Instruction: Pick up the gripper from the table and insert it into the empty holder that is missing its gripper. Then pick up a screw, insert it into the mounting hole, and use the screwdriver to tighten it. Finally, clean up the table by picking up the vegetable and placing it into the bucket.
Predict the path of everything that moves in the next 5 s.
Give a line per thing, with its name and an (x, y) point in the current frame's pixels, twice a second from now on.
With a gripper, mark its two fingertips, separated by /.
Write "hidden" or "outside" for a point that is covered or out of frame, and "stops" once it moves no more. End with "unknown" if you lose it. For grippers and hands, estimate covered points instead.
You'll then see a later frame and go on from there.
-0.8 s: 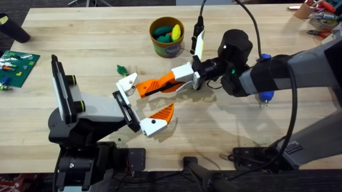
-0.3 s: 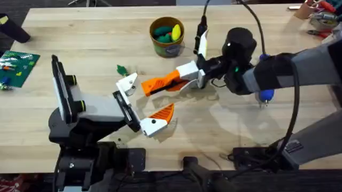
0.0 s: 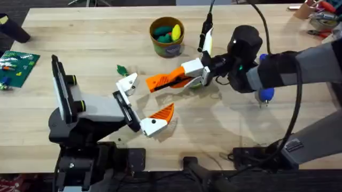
orange ribbed gripper finger: (160, 82) (159, 79) (159, 79) (159, 86) (160, 92) (158, 92) (157, 92) (156, 92) (154, 92) (151, 92) (149, 92)
robot's left gripper: (157, 81)/(174, 104) (157, 81)/(174, 104) (158, 81)/(174, 105) (161, 84)/(176, 110) stops
robot's right gripper: (170, 80)/(170, 80) (170, 77)/(170, 77) (170, 77)/(170, 77) (171, 84)/(171, 84) (170, 90)/(170, 90) (170, 90)/(170, 90) (168, 88)/(168, 88) (168, 89)/(168, 89) (166, 87)/(166, 87) (164, 89)/(164, 89) (161, 88)/(161, 88)

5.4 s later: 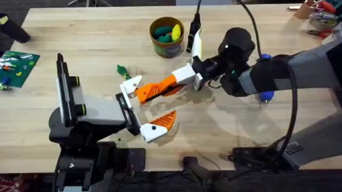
orange ribbed gripper finger: (150, 92) (150, 90) (147, 89) (145, 85) stops
robot's right gripper: (161, 89)/(161, 89) (160, 87)/(160, 87) (157, 87)/(157, 87) (152, 82)/(152, 82) (149, 81)/(149, 81) (149, 81)/(149, 81) (149, 81)/(149, 81) (146, 77)/(149, 86) (143, 73)/(148, 87) (164, 54)/(170, 71) (196, 40)/(209, 50)

